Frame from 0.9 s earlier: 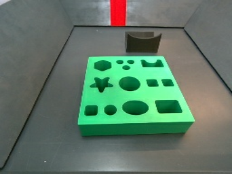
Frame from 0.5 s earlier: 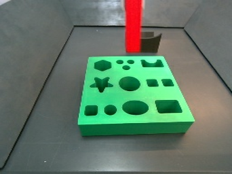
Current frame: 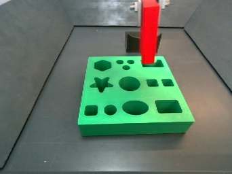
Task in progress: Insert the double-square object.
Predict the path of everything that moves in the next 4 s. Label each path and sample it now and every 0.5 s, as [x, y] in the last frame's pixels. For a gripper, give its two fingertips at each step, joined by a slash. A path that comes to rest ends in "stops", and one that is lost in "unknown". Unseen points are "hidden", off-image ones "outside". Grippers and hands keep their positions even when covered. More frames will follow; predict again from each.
red double-square peg: [150, 31] [159, 41] [161, 49] [158, 58] [158, 64] [164, 64] [166, 64] [161, 67] [159, 74]
gripper: [158, 22]/[138, 24] [168, 34]/[148, 35] [173, 45]/[154, 43] [168, 56]/[152, 50] [165, 64]/[153, 56] [170, 65]/[162, 56] [173, 65]/[169, 56] [164, 69]/[160, 59] [162, 77]/[159, 67]

